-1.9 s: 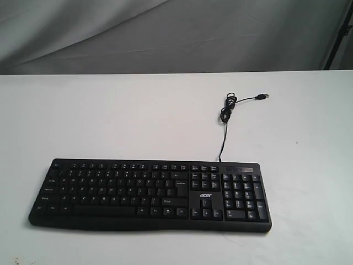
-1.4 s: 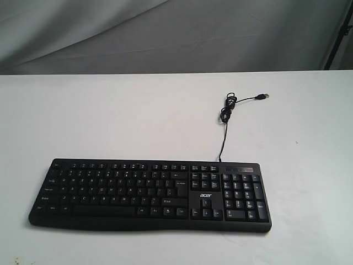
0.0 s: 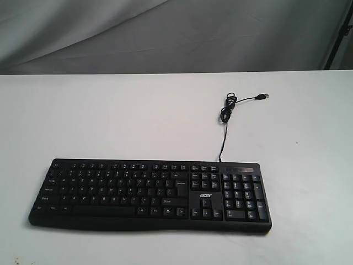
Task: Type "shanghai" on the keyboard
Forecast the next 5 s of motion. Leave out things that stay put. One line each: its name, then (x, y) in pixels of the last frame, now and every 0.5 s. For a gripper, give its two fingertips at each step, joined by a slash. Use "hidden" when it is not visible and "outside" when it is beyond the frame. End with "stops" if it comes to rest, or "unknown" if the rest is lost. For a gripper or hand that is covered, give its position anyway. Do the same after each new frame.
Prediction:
robot's right gripper: outside (350, 22)/(350, 22) (125, 128)/(125, 128) (65, 168)/(65, 168) (60, 184)/(60, 184) (65, 186)/(65, 186) (67, 189)/(67, 189) (68, 188)/(68, 188) (103, 173)/(103, 173) (111, 184)/(111, 184) (105, 184)/(105, 184)

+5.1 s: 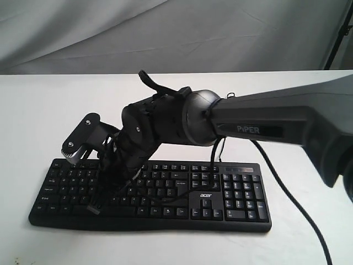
robot's right gripper: (106, 184)/(106, 184) (107, 191)/(107, 191) (104, 191)/(104, 191) (72, 172)/(72, 172) (57, 183)/(57, 183) (57, 185)/(57, 185) (55, 185)/(55, 185) (56, 187)/(56, 187) (57, 189)/(57, 189) (57, 190)/(57, 190) (67, 166)/(67, 166)

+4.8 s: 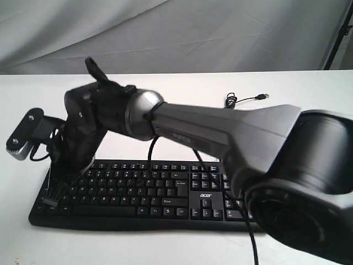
robot's right gripper: (61, 178)/(61, 178) (104, 189)/(104, 189) (106, 201)/(106, 201) (107, 203)/(107, 203) (109, 198)/(109, 198) (108, 195)/(108, 195) (96, 186)/(96, 186) (97, 189)/(97, 189) (96, 188)/(96, 188) (105, 187)/(105, 187) (105, 188)/(105, 188)

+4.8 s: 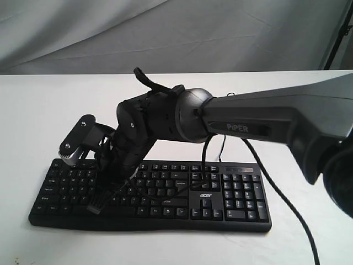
robot's right gripper: (105, 186)/(105, 186) (105, 189)/(105, 189) (105, 189)/(105, 189) (62, 177)/(62, 177) (55, 186)/(55, 186) (57, 190)/(57, 190) (68, 156)/(68, 156) (118, 178)/(118, 178) (122, 183)/(122, 183) (124, 180)/(124, 180) (127, 181)/(127, 181)

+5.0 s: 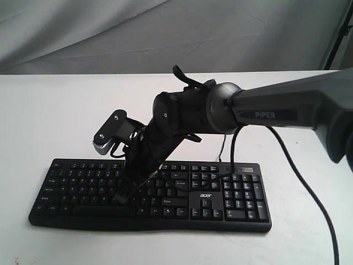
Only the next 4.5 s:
robot's right gripper: (127, 181)/(127, 181) (124, 169)/(124, 169) (138, 57)/(138, 57) outside outside outside stops

